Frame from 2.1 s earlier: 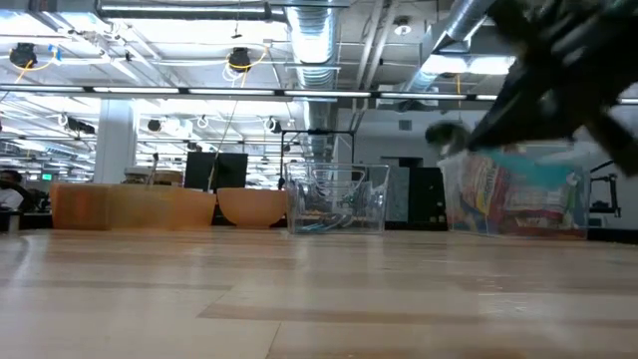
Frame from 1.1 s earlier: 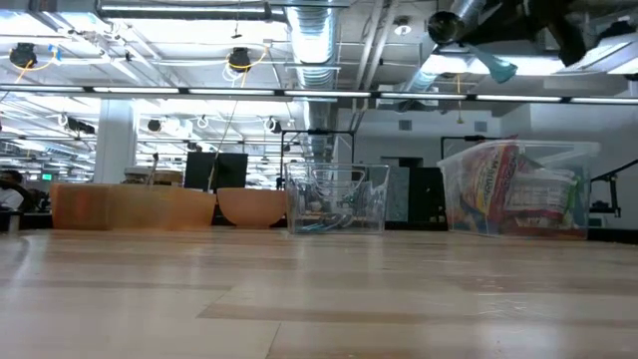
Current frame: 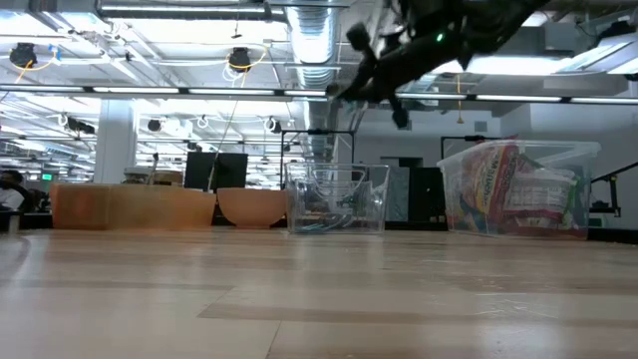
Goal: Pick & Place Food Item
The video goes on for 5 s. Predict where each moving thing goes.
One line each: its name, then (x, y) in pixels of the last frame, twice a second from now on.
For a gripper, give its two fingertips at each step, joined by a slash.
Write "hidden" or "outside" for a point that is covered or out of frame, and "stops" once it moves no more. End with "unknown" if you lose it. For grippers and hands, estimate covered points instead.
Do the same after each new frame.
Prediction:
metal scoop with teal handle: (350, 109) (345, 156) (358, 151) (363, 165) (362, 175) (361, 181) (359, 181) (358, 186) (354, 196) (351, 204) (350, 206)
robot's left gripper: outside (241, 10)/(243, 8) (238, 2)/(240, 0) stops
robot's right gripper: (340, 95)/(340, 95) (331, 138)/(331, 138) (351, 134)/(351, 134) (359, 147)/(359, 147) (362, 162)/(362, 162) (365, 166)/(365, 166) (361, 168)/(361, 168) (361, 171)/(361, 171) (358, 166)/(360, 170) (351, 157)/(355, 163) (341, 115)/(345, 121)

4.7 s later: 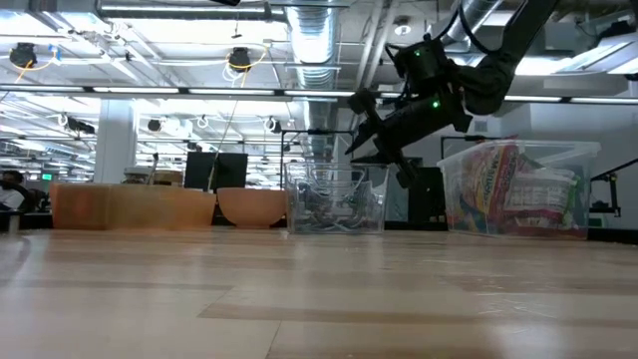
robot's left gripper: (239, 1)/outside (239, 2)/outside (232, 20)/(234, 19) outside (175, 13)/(175, 12) (151, 37)/(150, 37) (151, 46)/(151, 46) (154, 51)/(154, 51) (160, 51)/(160, 51) (166, 69)/(166, 69) (167, 64)/(167, 64)
robot's right gripper: (347, 154)/(351, 160) (355, 96)/(359, 100) (405, 30)/(405, 30) (442, 19)/(441, 19) (464, 18)/(464, 18) (464, 27)/(464, 27) (465, 34)/(465, 34) (445, 54)/(445, 54) (475, 73)/(475, 73) (496, 97)/(496, 97) (493, 115)/(493, 115)

